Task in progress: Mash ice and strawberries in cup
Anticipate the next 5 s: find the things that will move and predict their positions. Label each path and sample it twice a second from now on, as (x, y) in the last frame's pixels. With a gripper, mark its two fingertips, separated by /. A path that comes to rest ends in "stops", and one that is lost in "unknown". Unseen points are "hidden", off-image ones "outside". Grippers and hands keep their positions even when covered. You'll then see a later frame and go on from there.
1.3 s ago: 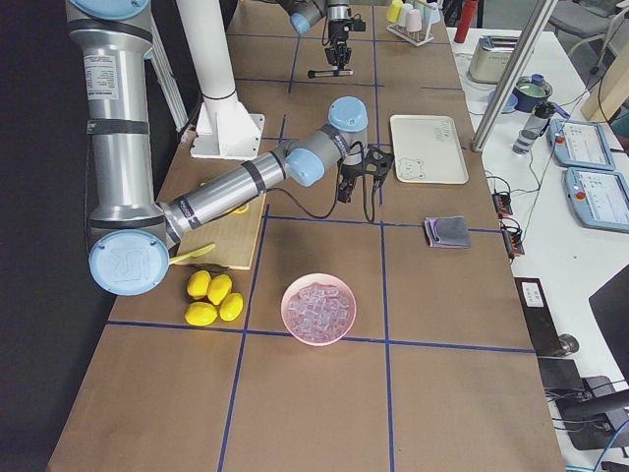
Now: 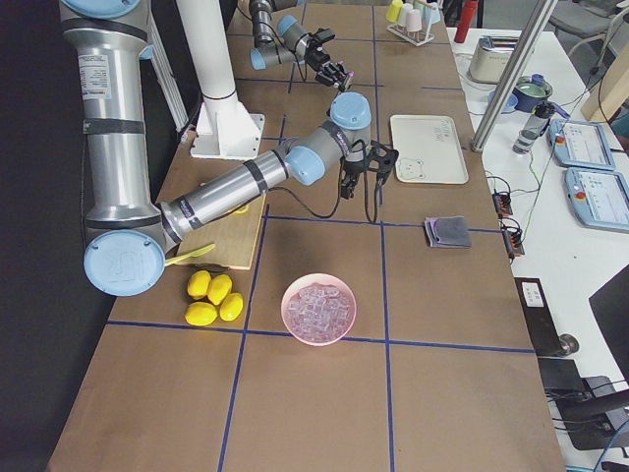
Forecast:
metal muddler with black tip: (345, 88) (346, 92) (347, 96) (348, 99) hidden hidden hidden (353, 67) (356, 57) (359, 47) (358, 42)
robot's left gripper: (354, 83)/(349, 86) (357, 83)/(352, 86) (358, 89)/(353, 92) (358, 94)/(354, 97) (359, 101)/(355, 104) (359, 102)/(355, 106) (361, 90)/(357, 94) (368, 51)/(363, 57) (371, 49)/(367, 55) (374, 46)/(370, 51) (367, 35)/(366, 39)

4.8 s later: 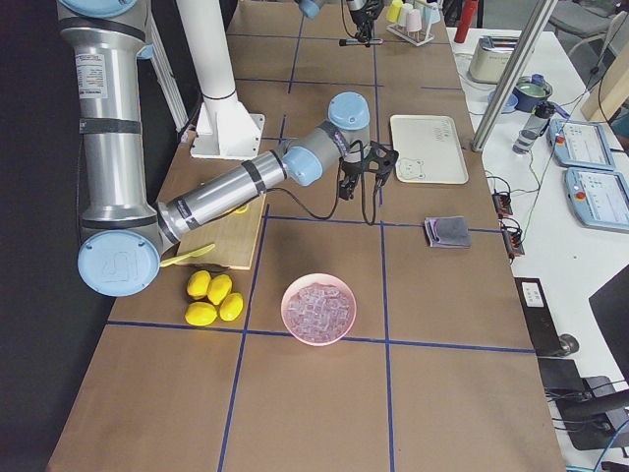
metal muddler with black tip: (361, 42) (356, 43) (351, 43) stops
robot's left gripper: (373, 38)/(370, 43) (362, 37)/(361, 41) (358, 41)/(358, 45) (356, 40)/(356, 45) (360, 27)/(359, 38) (366, 4)/(364, 13) outside outside outside outside outside
robot's right gripper: (365, 170)/(350, 196) (365, 170)/(351, 196) (365, 170)/(350, 196) (364, 170)/(350, 196) (365, 171)/(351, 197) (362, 198)/(350, 226) (357, 237)/(351, 268) (344, 285)/(345, 319) (338, 294)/(339, 329) stops

